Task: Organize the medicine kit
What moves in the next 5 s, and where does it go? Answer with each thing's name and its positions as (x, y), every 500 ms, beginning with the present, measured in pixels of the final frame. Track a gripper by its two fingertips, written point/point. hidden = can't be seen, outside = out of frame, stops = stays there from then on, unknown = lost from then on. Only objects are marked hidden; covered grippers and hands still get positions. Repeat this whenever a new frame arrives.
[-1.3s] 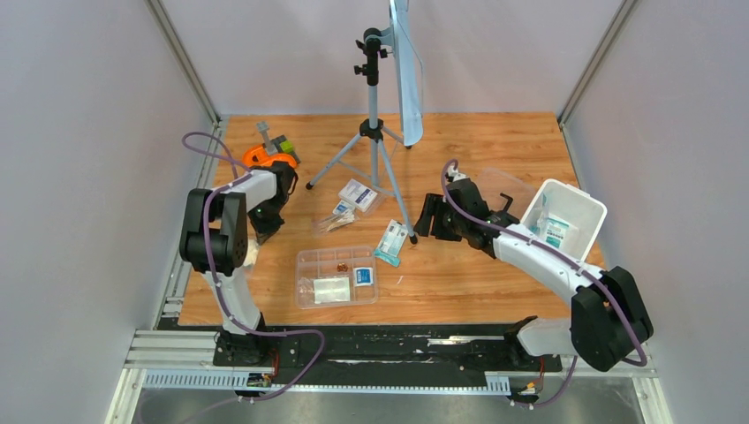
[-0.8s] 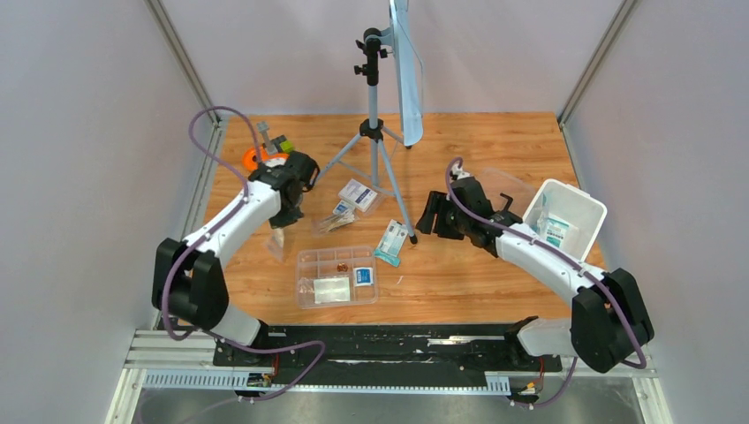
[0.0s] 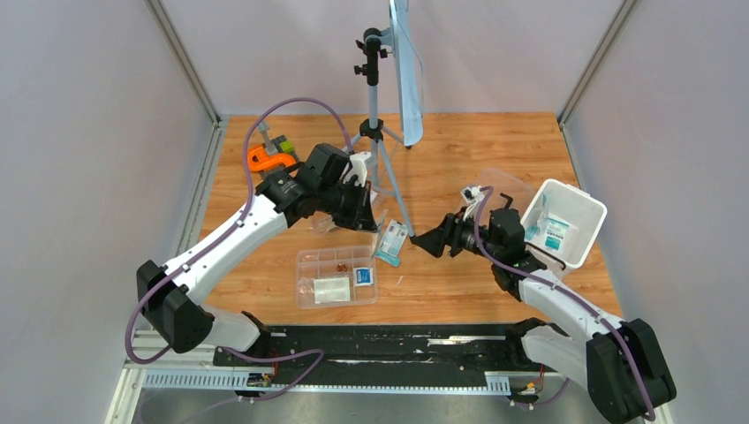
bag of beige gloves: (377, 233) (383, 235) (389, 238) (395, 240) (485, 189) (545, 223) (559, 233) stops
robot's left gripper: (377, 229)/(377, 229) (391, 236)/(391, 236) (395, 238)/(395, 238) (395, 233)/(400, 239) (374, 215)/(393, 224) (367, 214)/(388, 222) (347, 216)/(372, 217) (321, 220)/(342, 220) (321, 210)/(339, 214) (325, 218)/(341, 223) (328, 219)/(349, 229)
robot's right gripper: (413, 239)/(426, 233) (403, 249)/(407, 232) (401, 254)/(398, 235) (399, 245)/(399, 244) (482, 195)/(484, 195) (566, 211)/(569, 214) (542, 186)/(569, 208) (430, 212)/(459, 213) (430, 207)/(459, 209) stops

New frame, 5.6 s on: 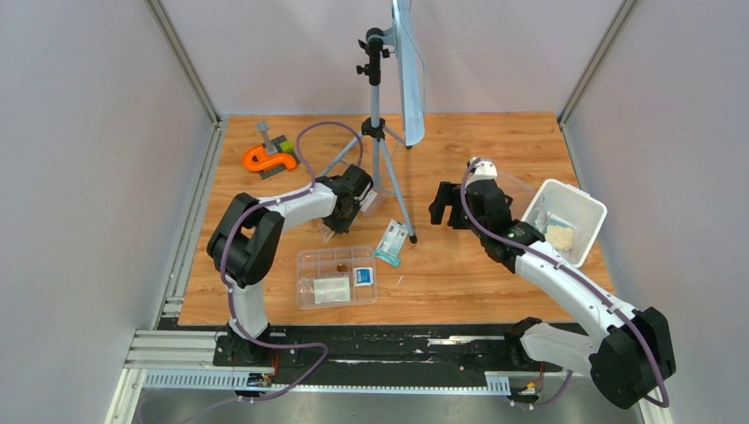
bag of cotton swabs: (331, 230) (322, 225) (361, 221) (400, 215) (438, 206) (476, 196) (541, 223) (555, 239) stops
robot's left gripper: (335, 229)/(336, 230) (330, 221)/(330, 221) (366, 237)/(366, 237) (385, 235)/(385, 235) (380, 235)/(390, 237) (355, 231)/(379, 235) (329, 225)/(355, 227) (334, 209)/(357, 213) (337, 210)/(354, 215) (340, 214)/(354, 217) (330, 224)/(352, 227)
robot's right gripper: (431, 207)/(461, 209) (428, 207)/(457, 208) (395, 215)/(413, 209) (383, 224)/(393, 221) (387, 219)/(388, 219) (474, 190)/(476, 190) (559, 205)/(561, 206) (555, 199)/(584, 219) (548, 199)/(577, 217) (543, 198)/(571, 216) (540, 197)/(568, 214)

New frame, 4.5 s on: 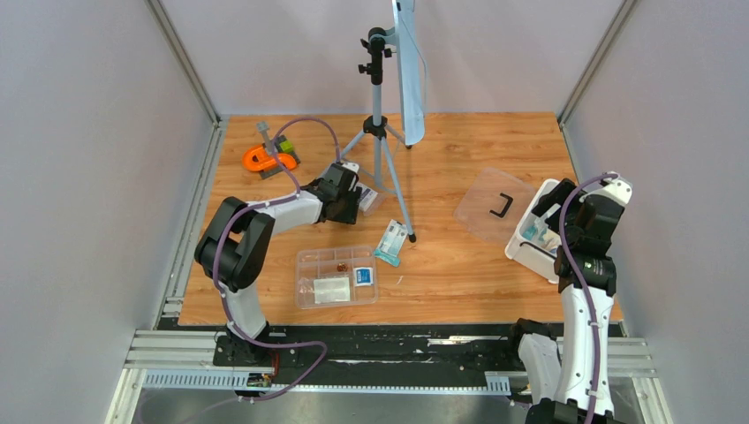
small blue-white sachet: hidden hidden hidden (341, 226) hidden hidden (363, 276) stops
robot's left gripper: (340, 216)/(355, 219) (328, 222)/(352, 226) (329, 228)/(352, 227) (333, 226)/(345, 224) (332, 224)/(340, 224) (348, 246)/(357, 246) (353, 269)/(369, 270) (348, 263)/(370, 265) (367, 269)/(367, 269) (364, 277)/(364, 277) (368, 270)/(368, 270)
robot's right gripper: (543, 198)/(571, 215) (540, 197)/(567, 214) (537, 196)/(564, 213) (536, 196)/(563, 213) (535, 196)/(561, 213) (532, 197)/(558, 213) (523, 198)/(546, 211) (439, 220)/(459, 218) (420, 240)/(440, 236) (412, 248)/(431, 244) (406, 253)/(424, 248)

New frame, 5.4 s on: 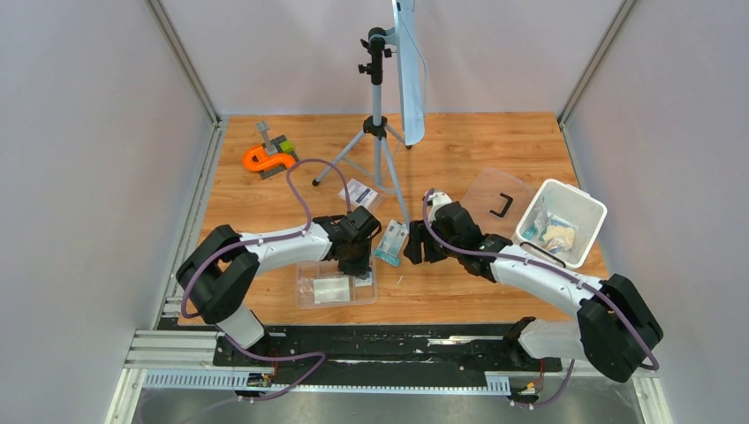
teal-edged packet: (391, 244) (391, 244) hidden (385, 257) (422, 250) (460, 243) (498, 236) (535, 229) (537, 230) (537, 232) hidden
robot's left gripper: (364, 276)/(364, 276) (361, 254)/(362, 254) (320, 236)/(326, 234) (317, 239)/(323, 237) (319, 240)/(325, 238) (322, 239)/(327, 237) (334, 232)/(344, 228) (342, 220)/(358, 212) (349, 212)/(360, 203) (356, 203)/(361, 198) (353, 206)/(353, 206)
robot's right gripper: (405, 252)/(423, 247) (398, 248)/(415, 243) (379, 258)/(390, 252) (378, 256)/(388, 249) (384, 259)/(386, 257) (404, 235)/(405, 235) (543, 191)/(545, 191) (552, 202)/(582, 215) (540, 196)/(564, 207) (531, 198)/(554, 208) (516, 200)/(533, 206)

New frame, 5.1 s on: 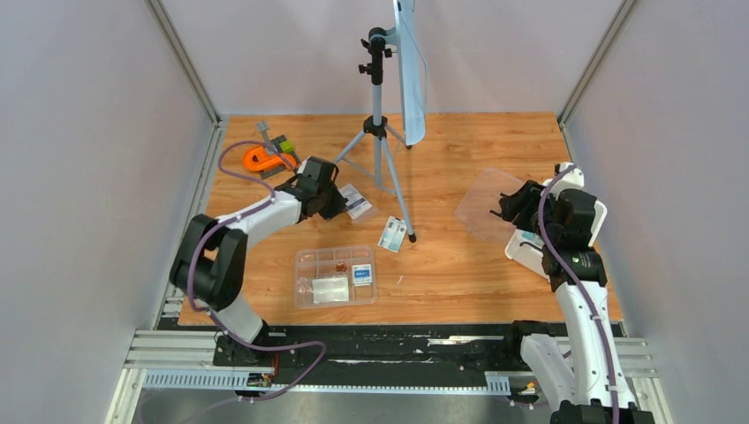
clear bag of white and navy wipes: (356, 203) (355, 224) (353, 271) (353, 272) (354, 275) (357, 268) (363, 255) (411, 236) (524, 193) (549, 220) (554, 238)
robot's left gripper: (347, 208)/(347, 208) (345, 228)/(345, 228) (355, 238)/(355, 238) (332, 244)/(353, 241) (336, 267)/(350, 264) (347, 261)/(347, 261) (357, 242)/(357, 242) (347, 242)/(368, 239) (343, 233)/(366, 230) stops
robot's right gripper: (501, 200)/(516, 204) (421, 223)/(433, 223) (386, 235)/(394, 236) (377, 240)/(388, 241) (380, 242)/(393, 242) (379, 241)/(391, 242) (367, 251)/(376, 251) (394, 235)/(396, 235) (540, 196)/(542, 197) (564, 219)/(566, 220) (518, 204)/(539, 215)

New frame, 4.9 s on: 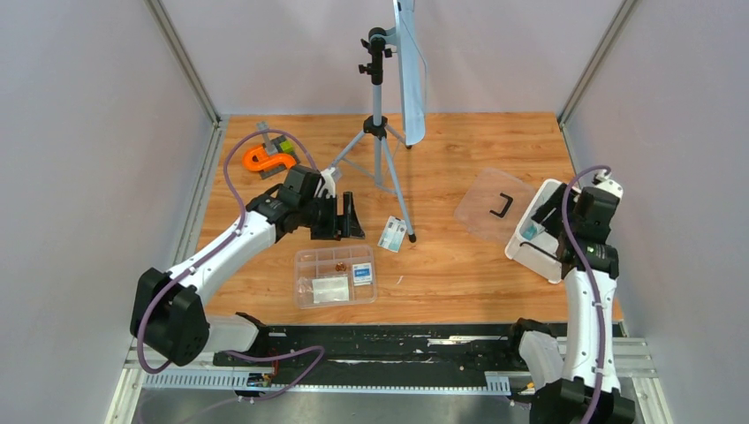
robot's left gripper: (341, 237)/(364, 235) (336, 233)/(358, 231) (358, 229)/(375, 223) (366, 231)/(381, 225) (368, 228)/(378, 224) (371, 225)/(371, 225) (355, 234)/(355, 234) (341, 230)/(341, 230) (346, 235)/(346, 235) (378, 240)/(378, 240) (383, 241)/(383, 241)
robot's right gripper: (539, 209)/(560, 223) (408, 231)/(426, 238) (394, 231)/(405, 243) (384, 232)/(393, 242) (387, 232)/(396, 241) (391, 233)/(401, 241) (371, 218)/(384, 221) (371, 231)/(385, 233) (390, 253)/(406, 253) (406, 238)/(423, 241) (396, 240)/(410, 243)

